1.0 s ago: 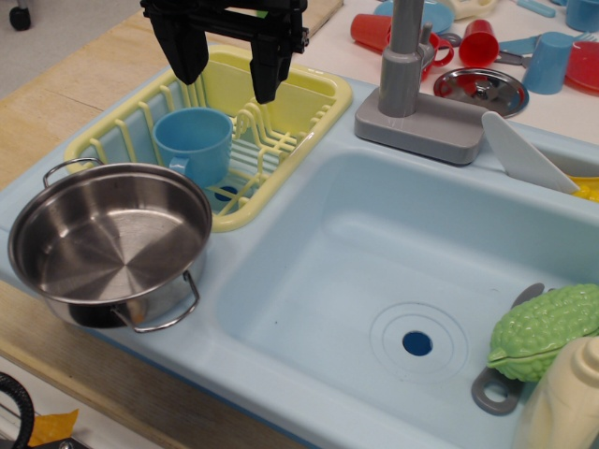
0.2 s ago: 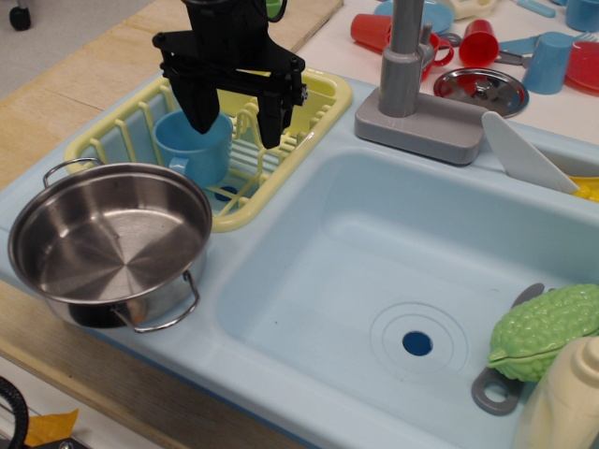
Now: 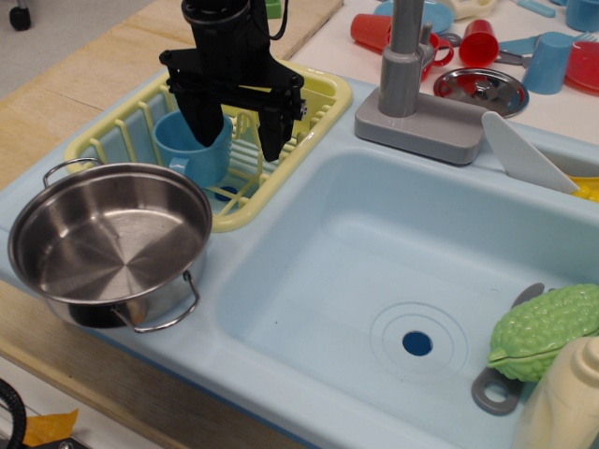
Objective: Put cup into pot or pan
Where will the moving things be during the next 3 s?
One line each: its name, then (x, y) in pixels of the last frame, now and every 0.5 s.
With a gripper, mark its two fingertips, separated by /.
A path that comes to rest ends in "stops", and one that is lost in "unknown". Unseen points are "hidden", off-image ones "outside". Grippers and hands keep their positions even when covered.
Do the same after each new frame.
blue plastic cup: (194, 148) (193, 148) (192, 150) (167, 97) (101, 60) (62, 128) (82, 176)
black robot gripper: (207, 146)/(271, 161) (206, 169)/(257, 183) (214, 172)/(235, 181) (193, 125)/(220, 132) (136, 94)/(168, 101) (86, 158)/(135, 162) (65, 184)/(167, 187)

